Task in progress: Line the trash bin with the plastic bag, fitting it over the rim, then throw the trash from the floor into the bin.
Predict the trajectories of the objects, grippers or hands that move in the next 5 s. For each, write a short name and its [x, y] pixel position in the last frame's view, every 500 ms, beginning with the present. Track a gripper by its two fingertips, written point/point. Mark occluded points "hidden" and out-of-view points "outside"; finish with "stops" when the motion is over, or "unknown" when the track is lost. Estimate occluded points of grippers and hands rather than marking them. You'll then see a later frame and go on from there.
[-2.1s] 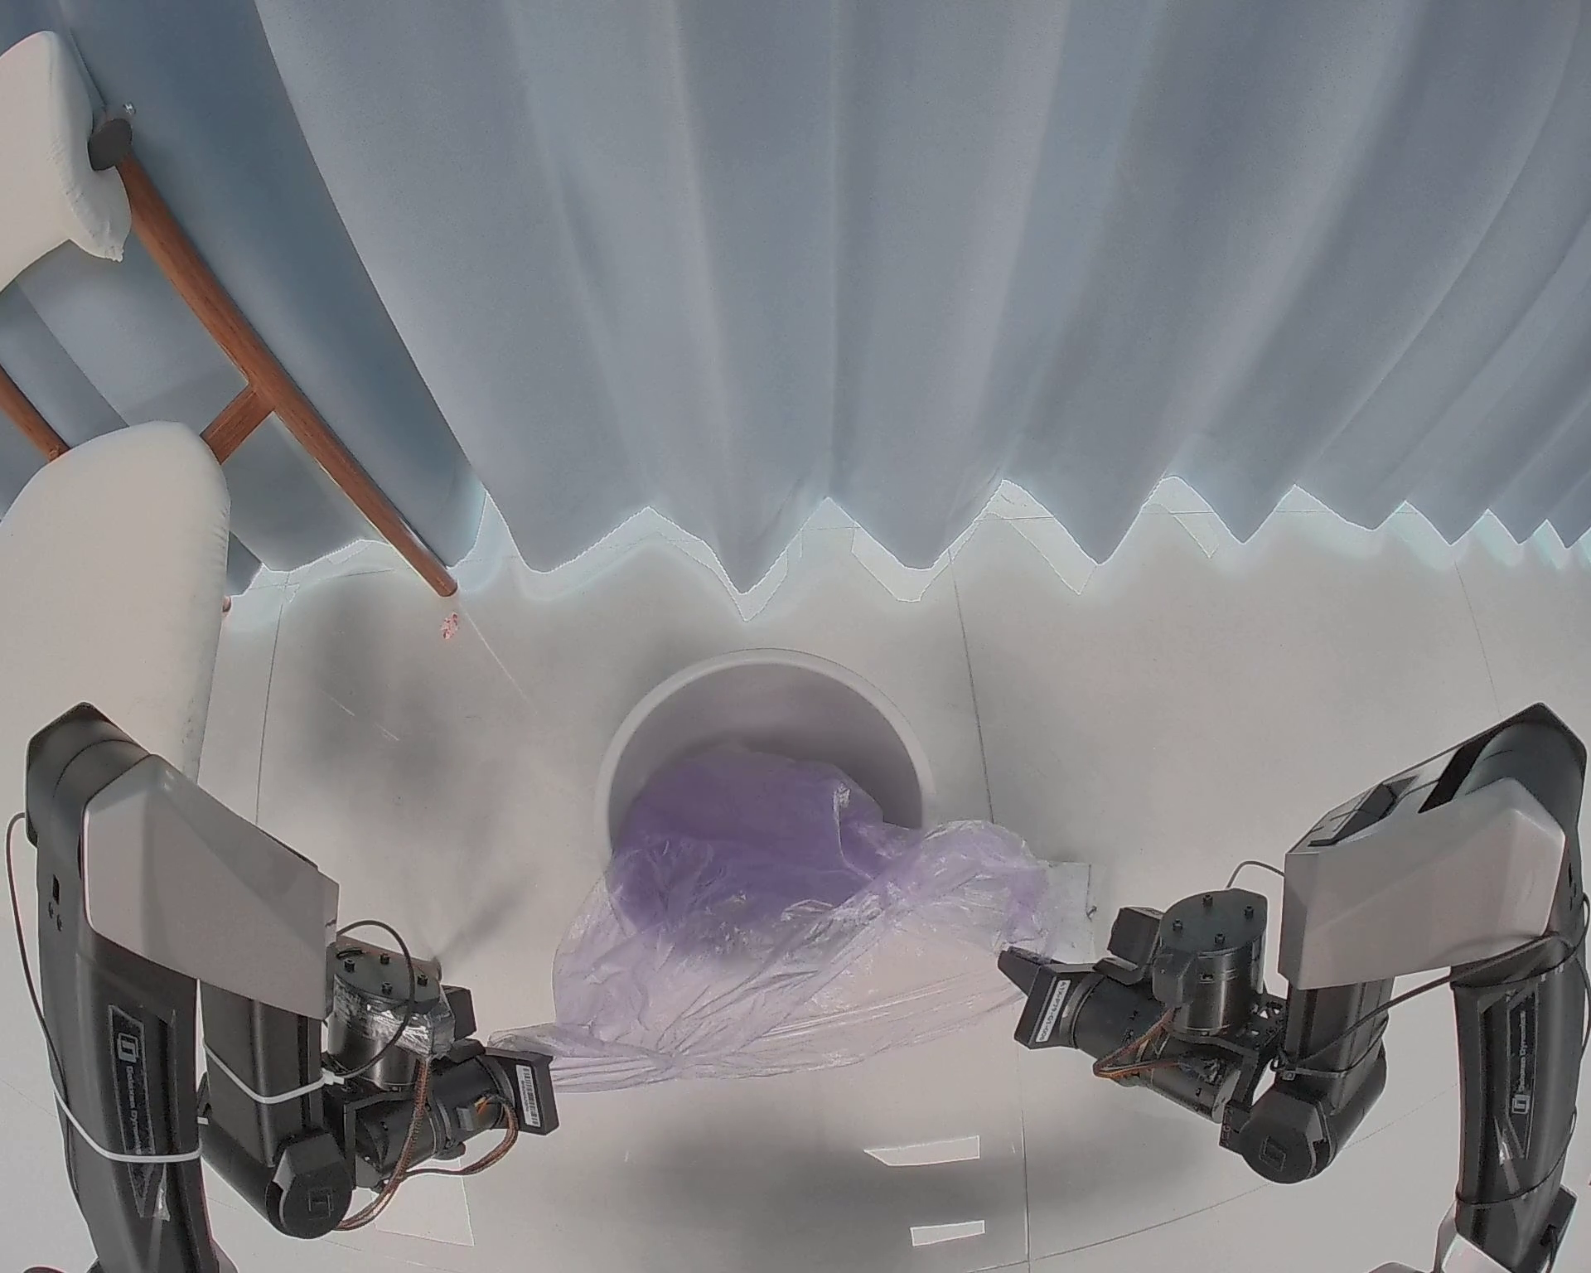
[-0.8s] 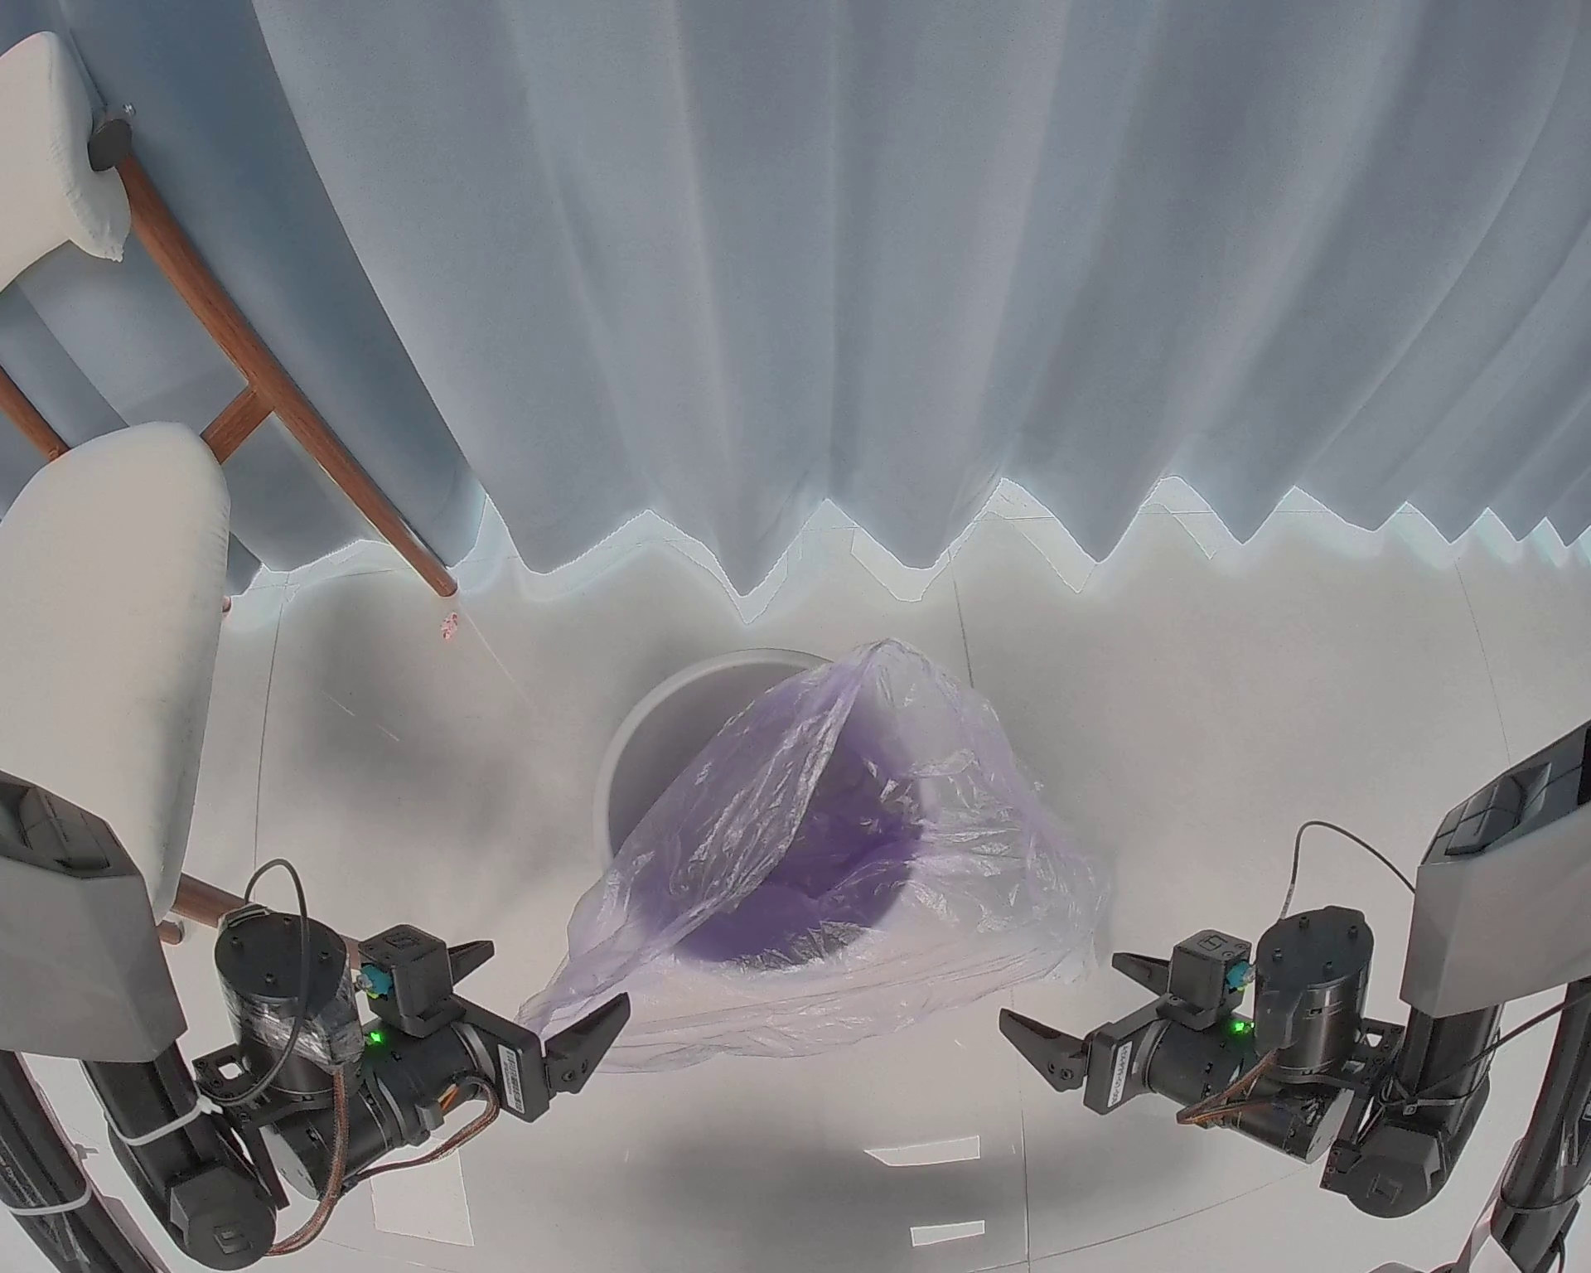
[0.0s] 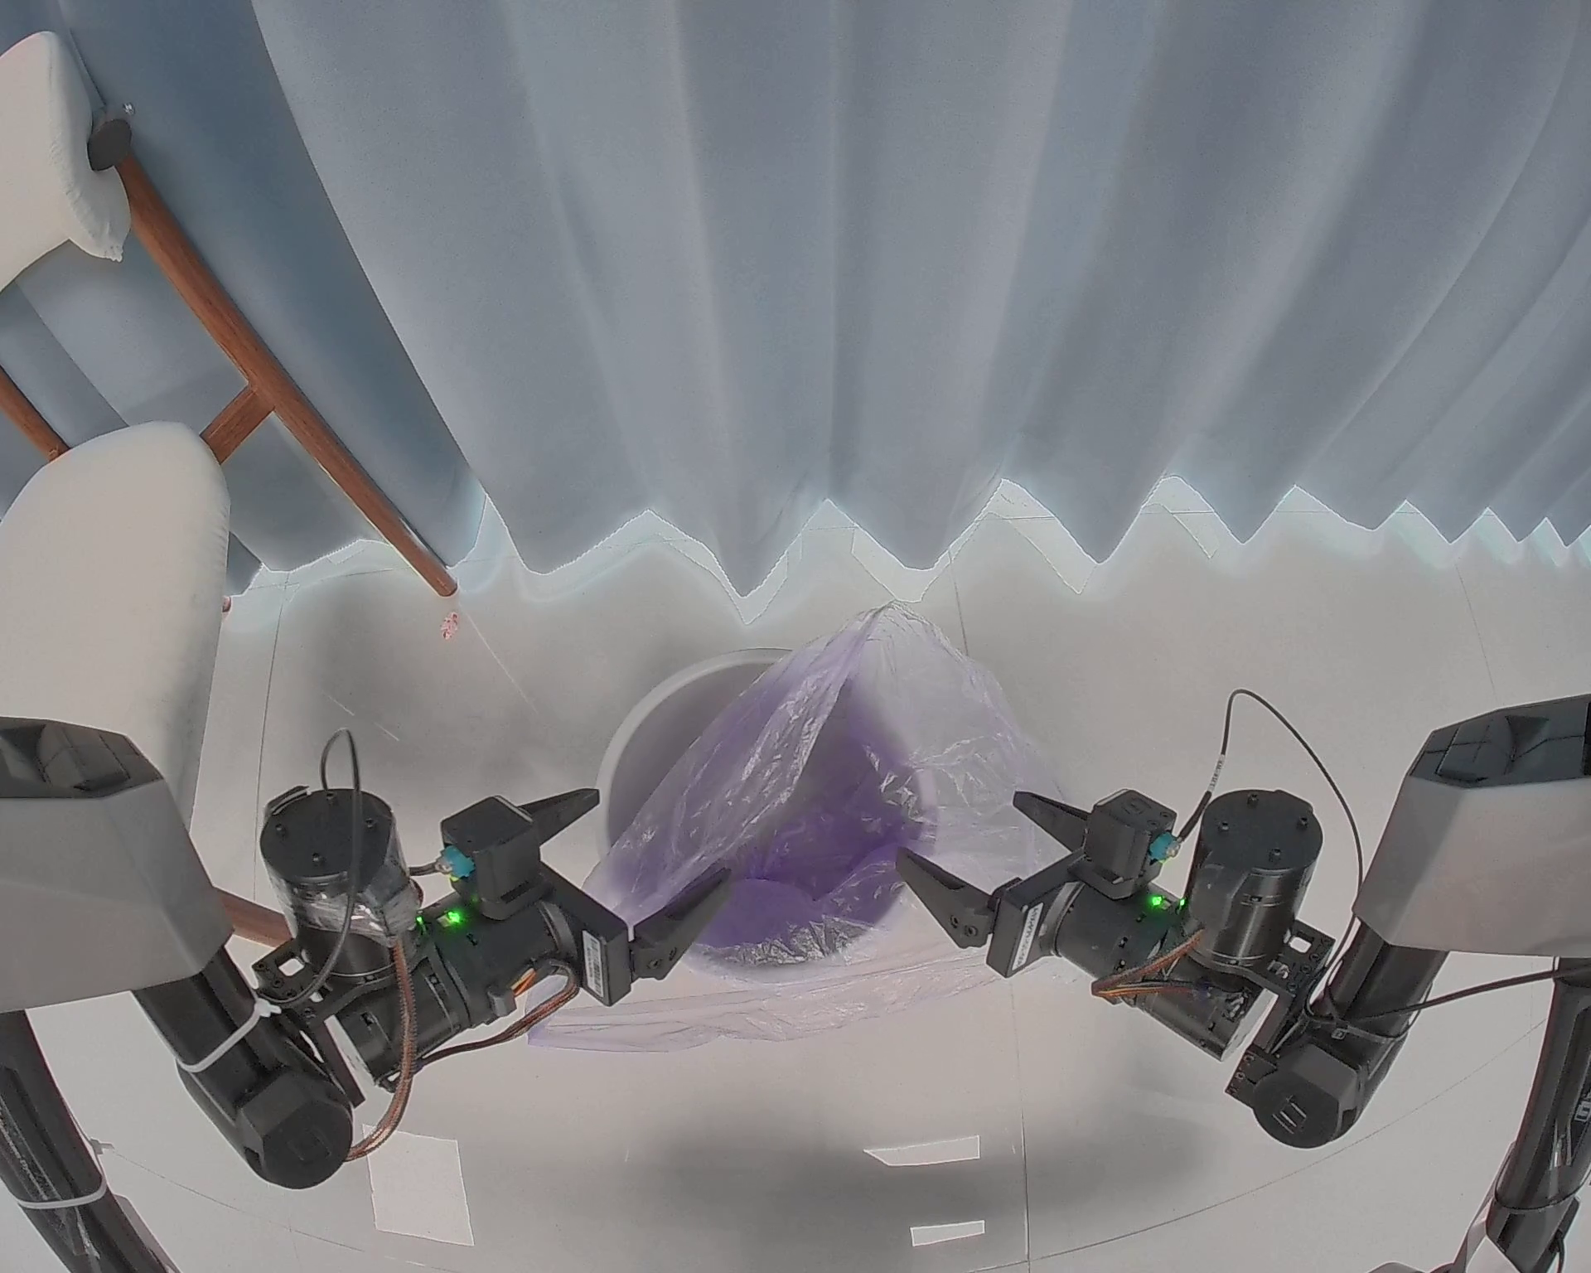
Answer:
purple plastic bag: [823, 860] [824, 849] [815, 845] [798, 853] [795, 853] [795, 856] [799, 858] [803, 862] [802, 871] [800, 883] [799, 904]
robot's left gripper: [596, 802]/[721, 879] [626, 782]/[749, 856] [653, 817]/[670, 827] [567, 805]/[574, 809] [567, 796]/[573, 800] [562, 807]/[569, 811] [558, 808]/[567, 813] [506, 762]/[634, 860] [622, 784]/[678, 829] [621, 825]/[628, 830] [636, 843]/[642, 847]
robot's right gripper: [909, 860]/[1021, 809] [903, 818]/[1016, 768] [965, 781]/[980, 774] [994, 758]/[1002, 755] [992, 772]/[1098, 706] [929, 783]/[1033, 721] [977, 755]/[983, 752] [985, 774]/[991, 771] [995, 786]/[1001, 782] [995, 799]/[1001, 795] [996, 800]/[1002, 797]

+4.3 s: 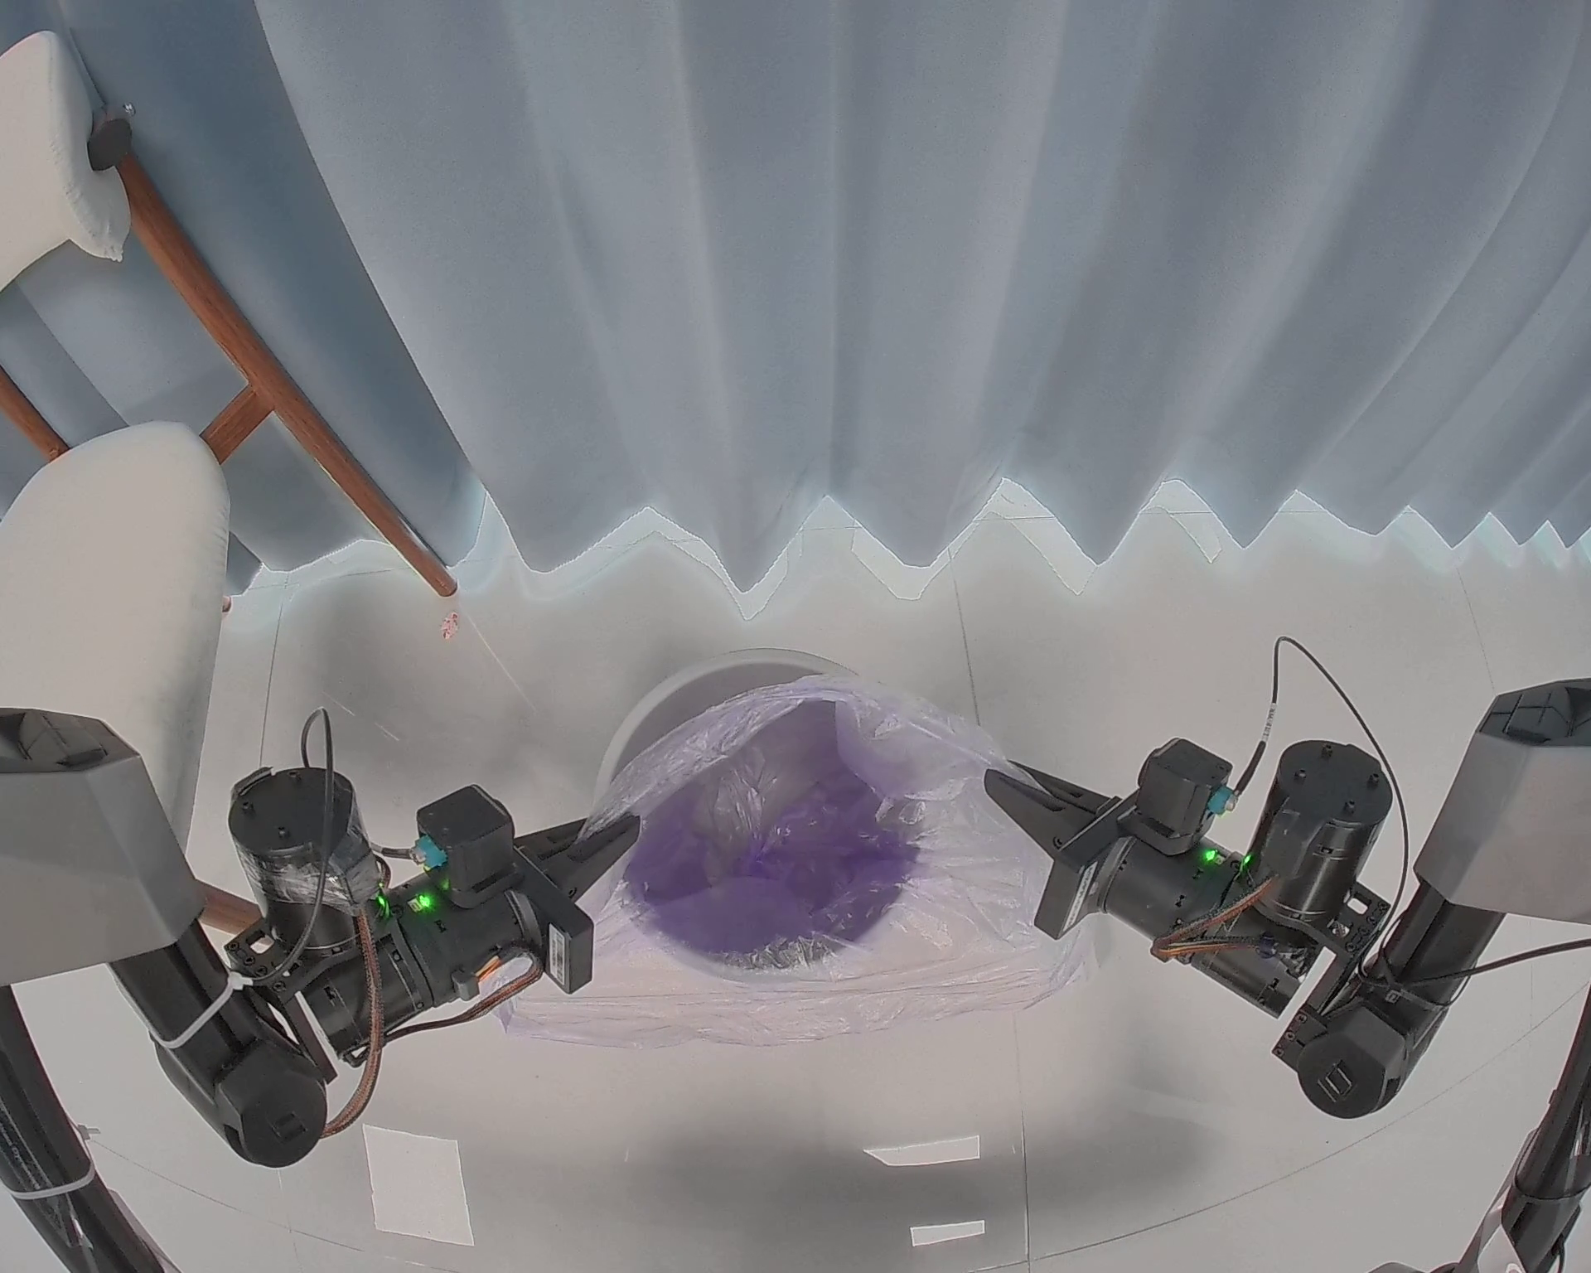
purple plastic bag: [800, 875] [800, 896] [799, 917] [798, 937] [793, 940] [795, 910] [788, 905] [787, 910] [786, 914] [784, 913] [782, 871]
robot's left gripper: [626, 821]/[633, 827] [622, 821]/[628, 826] [633, 887]/[639, 889] [616, 845]/[621, 843] [598, 819]/[602, 816] [580, 796]/[583, 792] [586, 813]/[589, 809] [592, 850]/[595, 846] [554, 887]/[606, 833] [538, 838]/[596, 771] [507, 795]/[561, 722]
robot's right gripper: [995, 784]/[1001, 781] [996, 800]/[1002, 796] [993, 802]/[998, 799] [982, 781]/[986, 783] [962, 780]/[965, 783] [972, 733]/[974, 736] [973, 739]/[976, 742] [969, 785]/[972, 787] [964, 776]/[996, 804] [995, 755]/[1049, 817] [1009, 769]/[1071, 817]

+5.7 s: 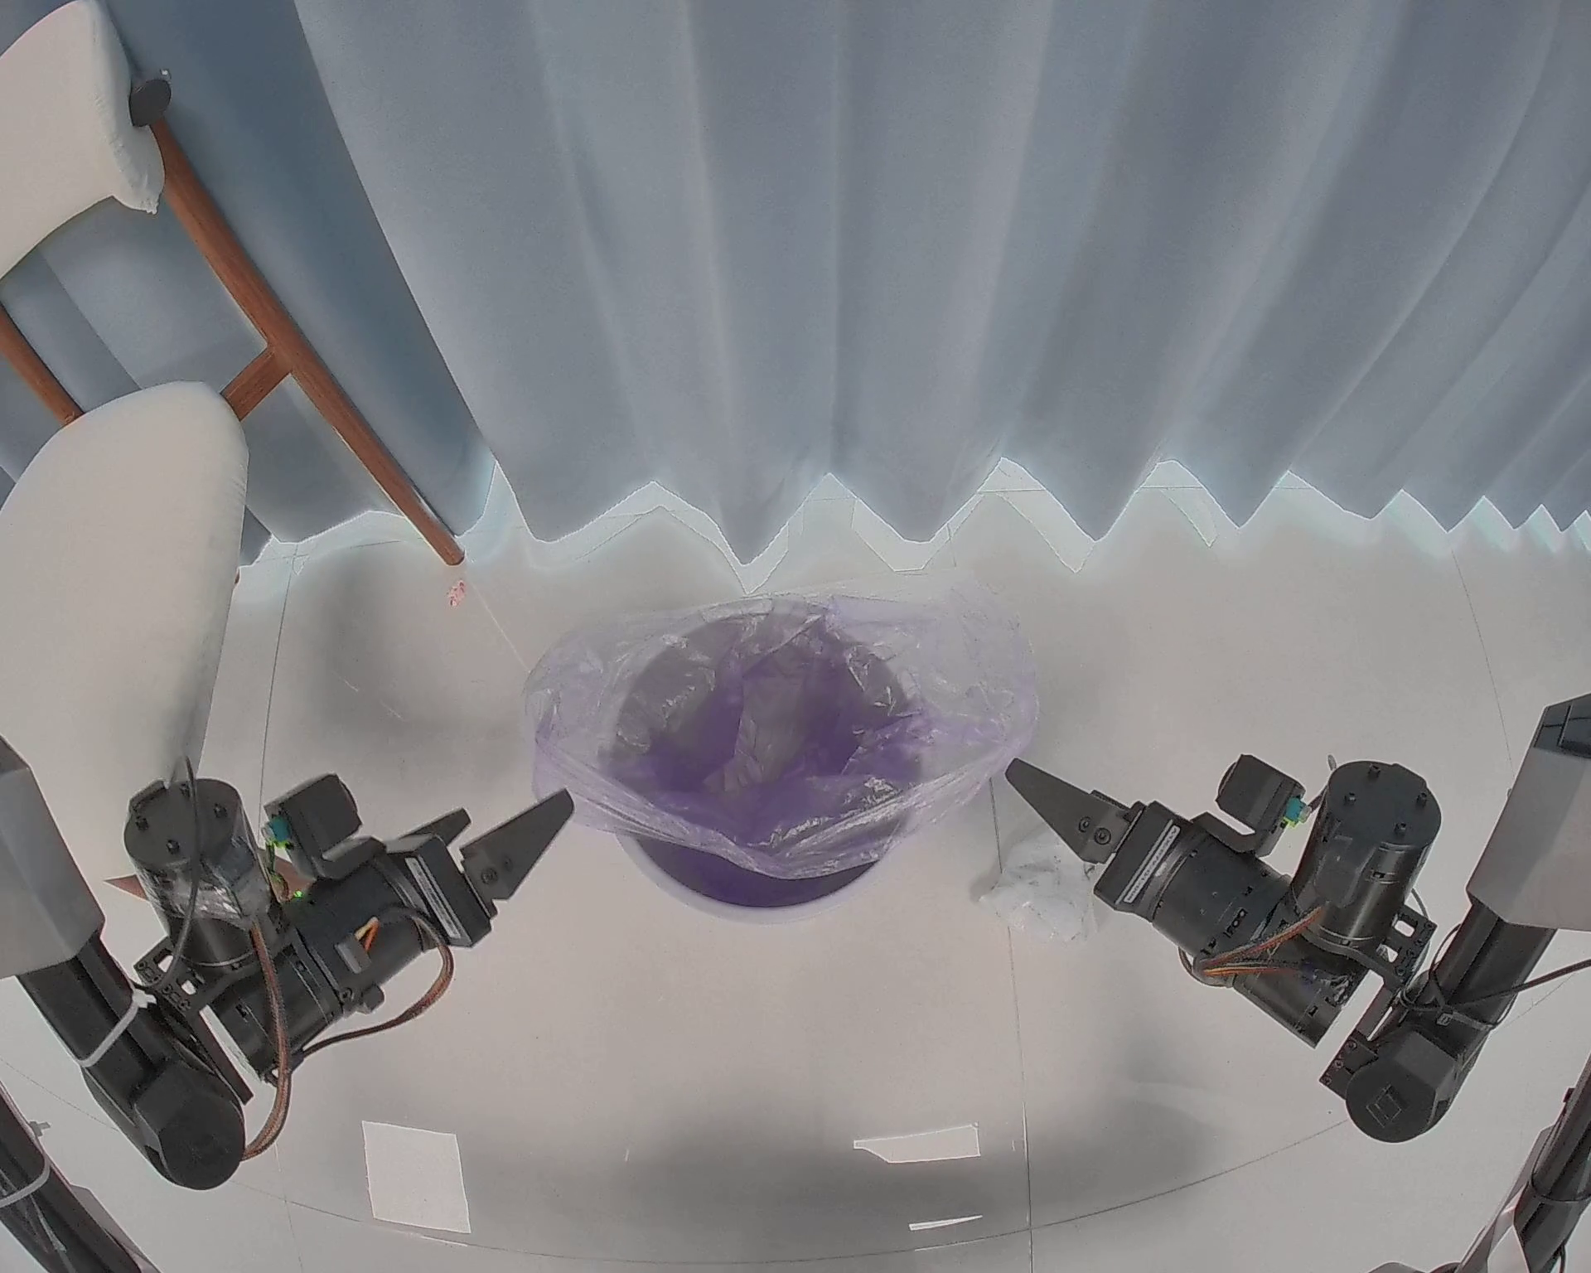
purple plastic bag: [781, 729] [781, 706] [781, 701] [779, 701] [773, 704] [765, 710] [764, 714] [765, 718] [762, 721] [757, 755] [766, 766]
robot's left gripper: [464, 818]/[561, 802] [521, 855]/[624, 839] [537, 830]/[641, 803] [509, 762]/[614, 717] [533, 762]/[582, 741] [545, 828]/[551, 827] [561, 848]/[566, 847] [564, 848]/[569, 847] [564, 852]/[569, 851] [564, 922]/[569, 921] [580, 959]/[585, 959]
robot's right gripper: [1019, 776]/[1094, 809] [1018, 790]/[1103, 811] [1022, 784]/[1107, 805] [1031, 774]/[1117, 794] [1034, 771]/[1120, 791] [958, 851]/[1047, 870] [867, 791]/[959, 834] [911, 708]/[981, 756] [953, 756]/[958, 759] [972, 857]/[977, 860] [977, 872]/[982, 875]

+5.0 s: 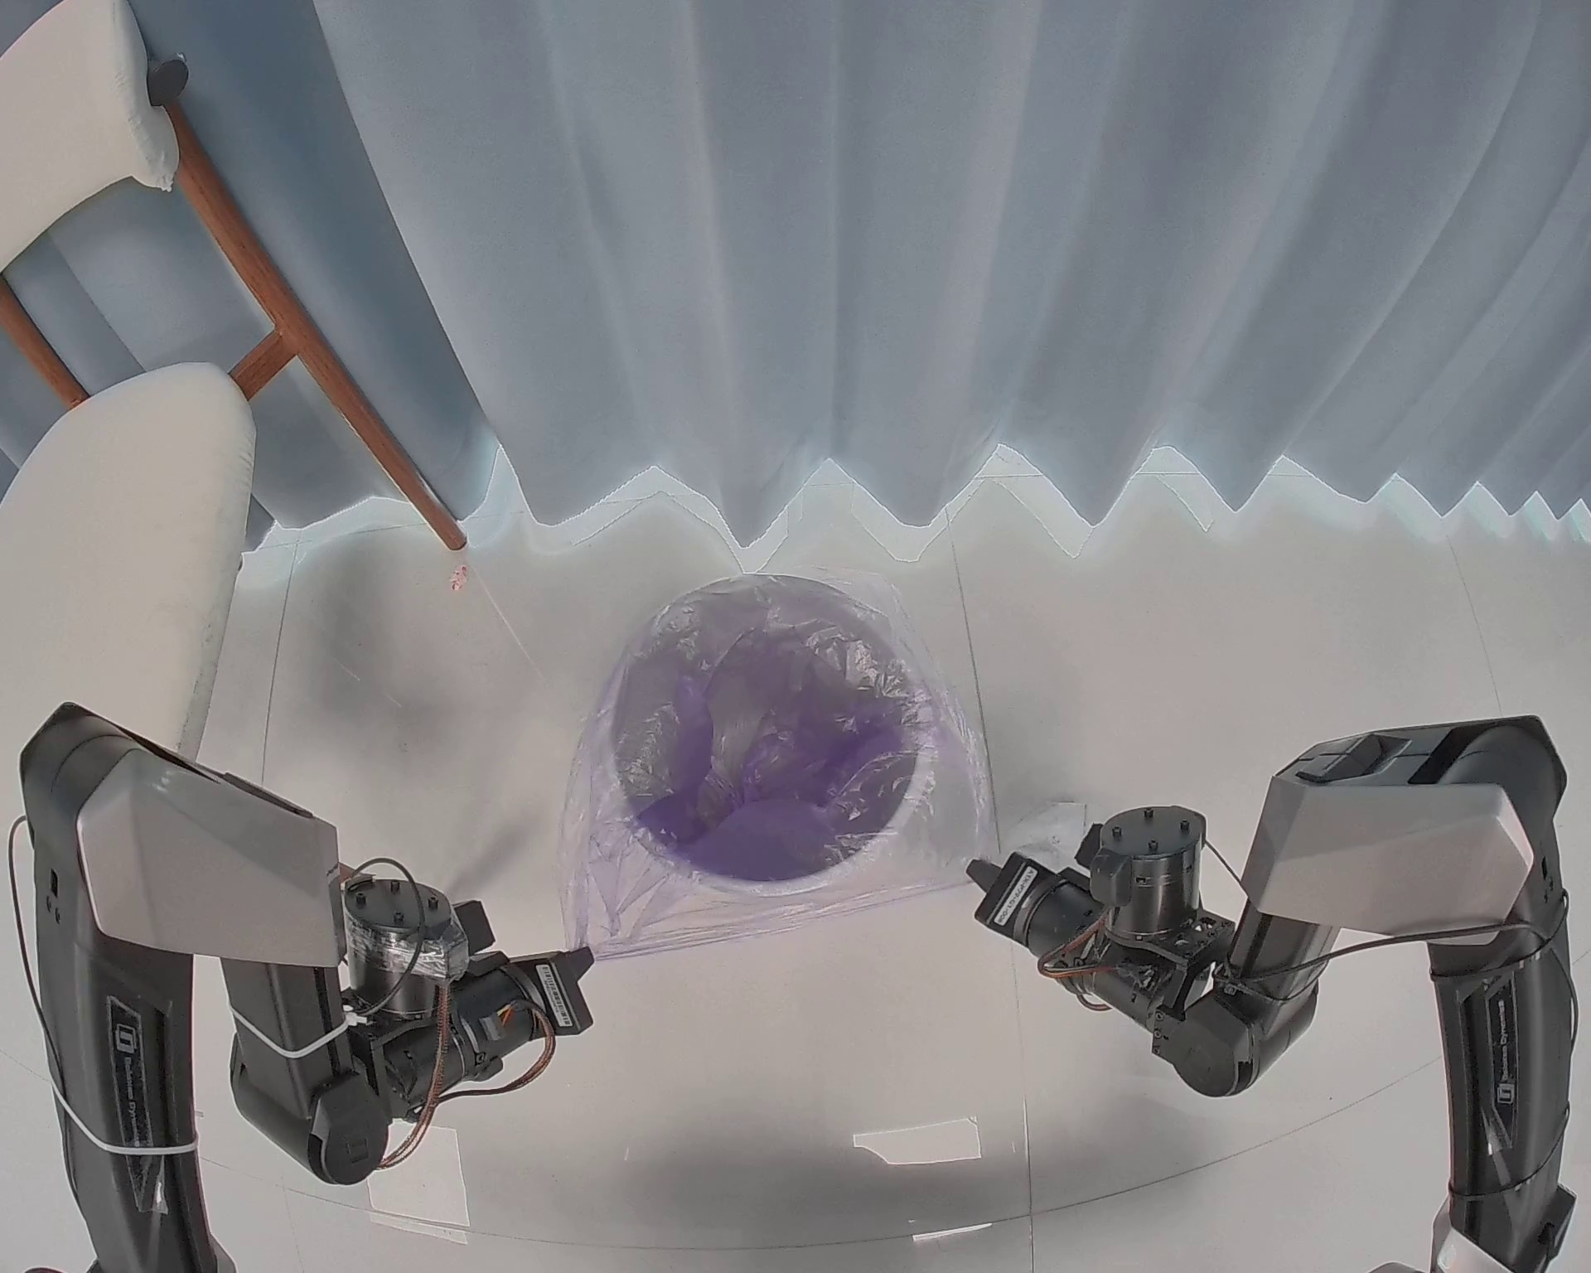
robot's left gripper: [580, 959]/[585, 959] [582, 967]/[600, 964] [526, 889]/[624, 872] [429, 658]/[489, 661] [432, 729]/[506, 713] [504, 806]/[579, 781] [549, 753]/[604, 701] [542, 795]/[597, 744] [567, 771]/[570, 768] [569, 724]/[572, 721] [567, 772]/[569, 769]
robot's right gripper: [977, 872]/[982, 875] [988, 862]/[993, 864] [966, 878]/[1041, 919] [1038, 815]/[1109, 834] [1063, 807]/[1136, 815] [1108, 757]/[1170, 764] [1173, 711]/[1206, 710] [1211, 686]/[1230, 687] stops

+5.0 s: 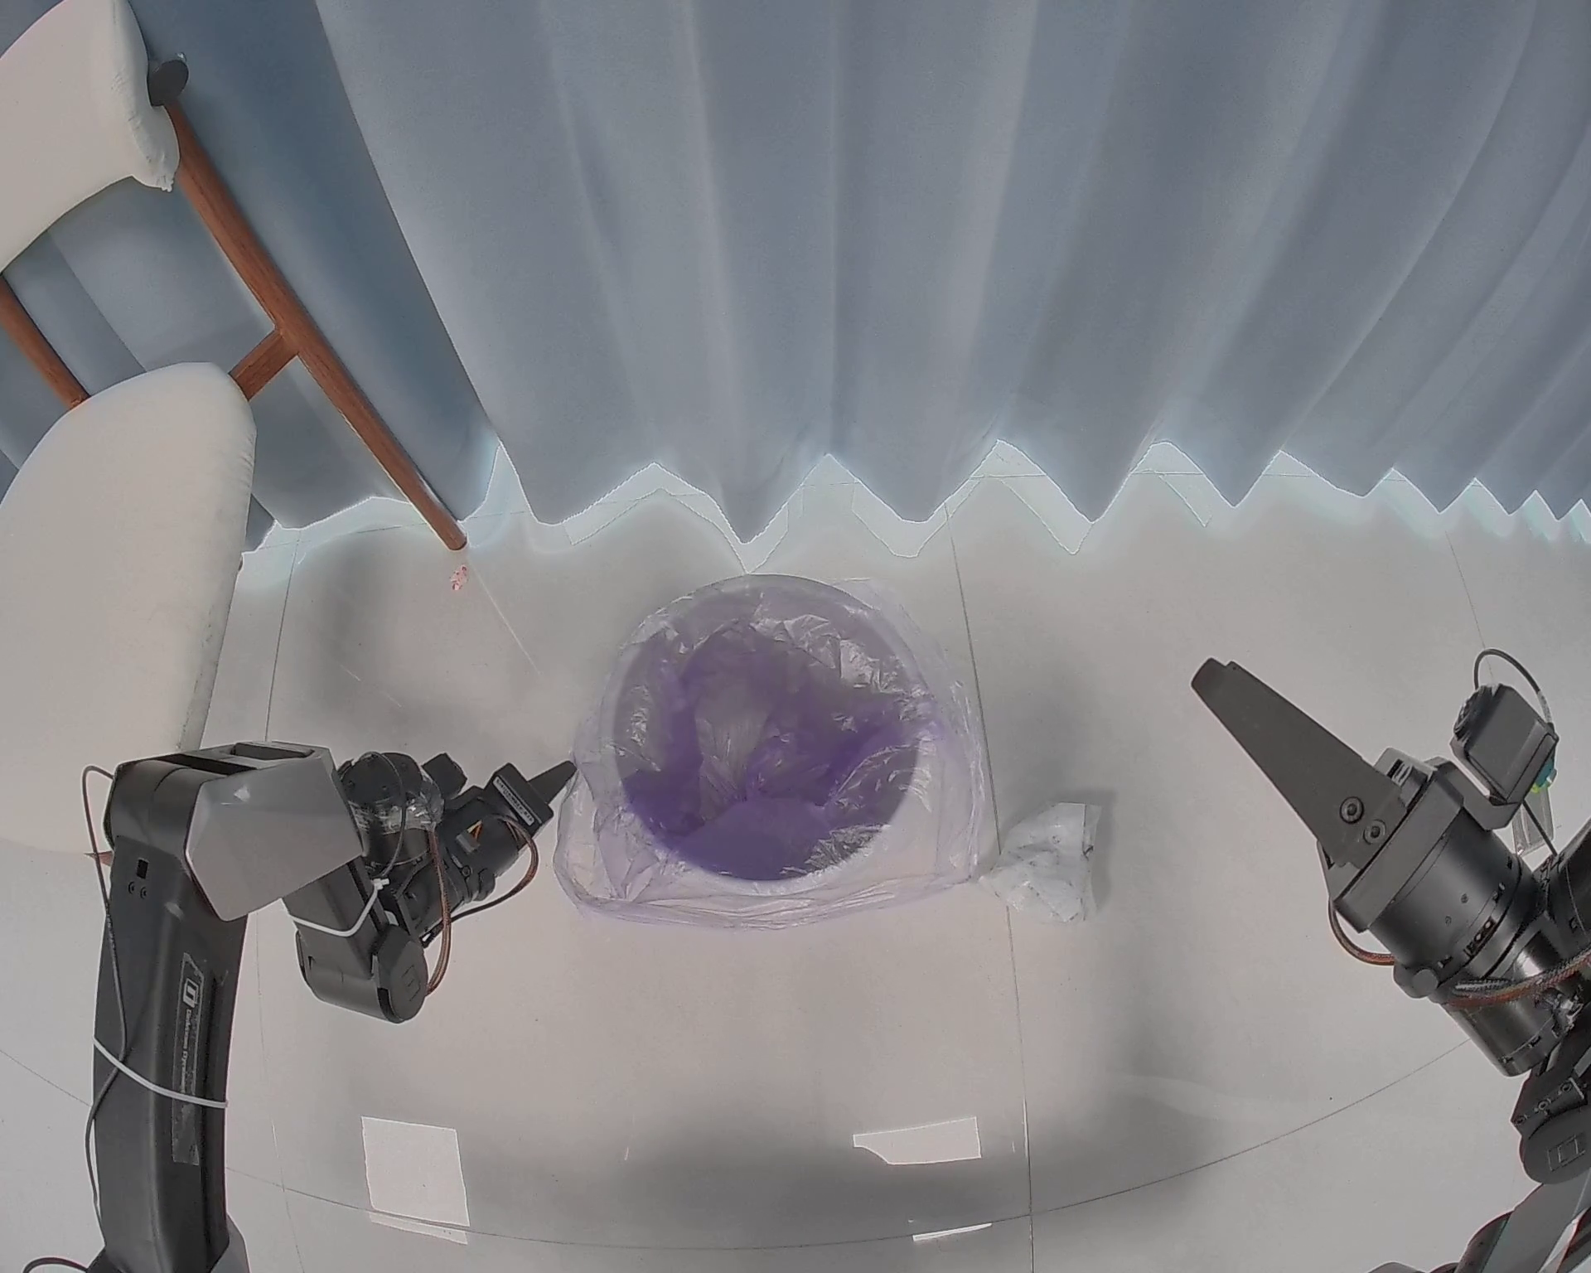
purple plastic bag: [771, 756] [771, 756] [768, 756] [768, 756] [766, 753] [738, 755] [721, 760] stops
robot's left gripper: [567, 772]/[569, 769] [561, 803]/[581, 780] [465, 677]/[520, 616] [374, 493]/[413, 458] [302, 537]/[297, 524] [245, 464]/[179, 383] [225, 459]/[150, 380] [217, 458]/[132, 381] [201, 453]/[90, 385] [191, 454]/[70, 391] [187, 444]/[64, 379]
robot's right gripper: [1210, 688]/[1229, 690] [1206, 695]/[1226, 695] [1180, 722]/[1211, 722] [1054, 703]/[1126, 728] [995, 670]/[1061, 720] [930, 694]/[995, 740] [897, 699]/[962, 741] [900, 706]/[924, 721] [931, 743]/[934, 745] [928, 765]/[932, 767] [922, 715]/[984, 763]

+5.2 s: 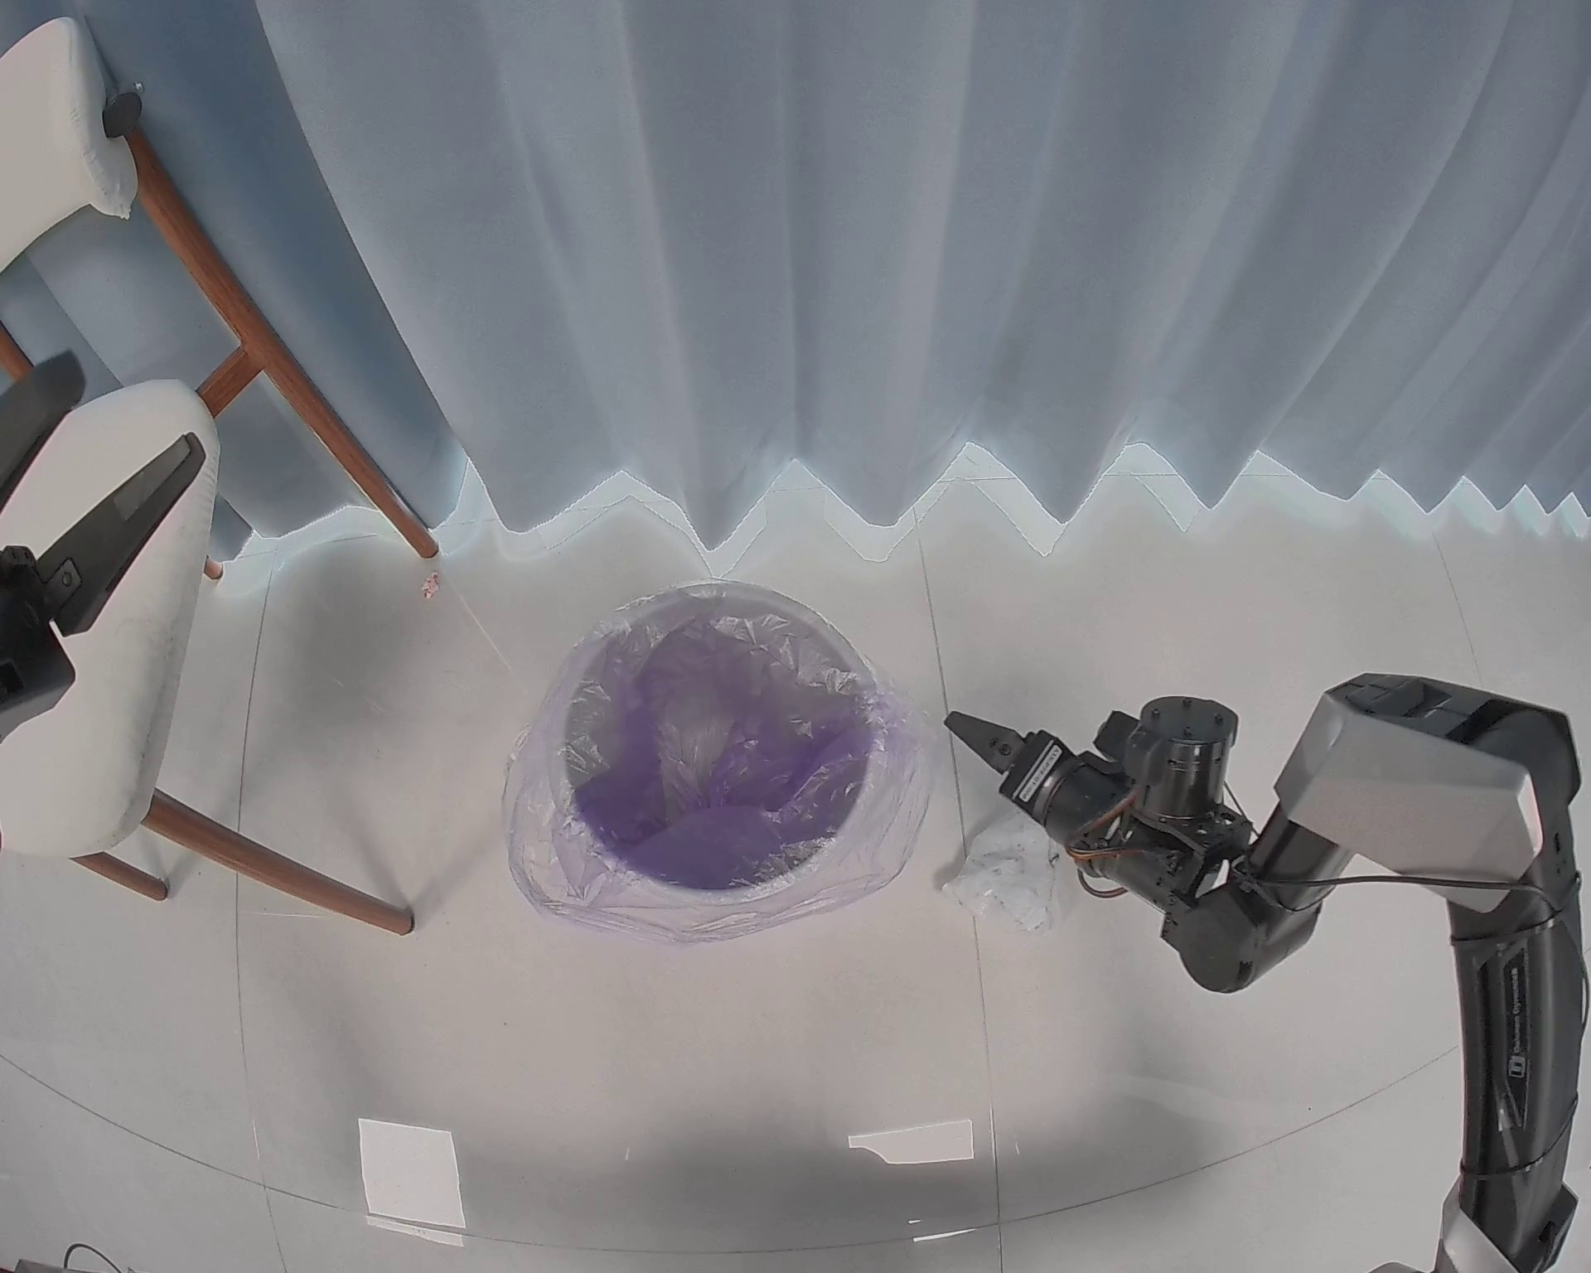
purple plastic bag: [716, 763] [702, 767] [642, 770] [622, 741] [625, 672] [626, 652] [624, 695] [646, 748] [731, 762] [810, 768] [810, 778]
robot's left gripper: [187, 442]/[63, 374] [180, 426]/[40, 337] [162, 404]/[10, 310] [139, 396]/outside [159, 438]/outside [240, 548]/[109, 460] [238, 623]/[179, 543] [242, 667]/[135, 625] [223, 647]/[115, 600] [238, 601]/[161, 521] [297, 645]/[246, 565]
robot's right gripper: [955, 726]/[1016, 776] [1045, 789]/[1129, 803] [1012, 848]/[1103, 844] [986, 819]/[1076, 820] [983, 767]/[1066, 792] [898, 771]/[973, 817] [845, 788]/[930, 844] [818, 819]/[907, 870] [822, 812]/[924, 864] [896, 749]/[996, 810] [892, 784]/[991, 838]

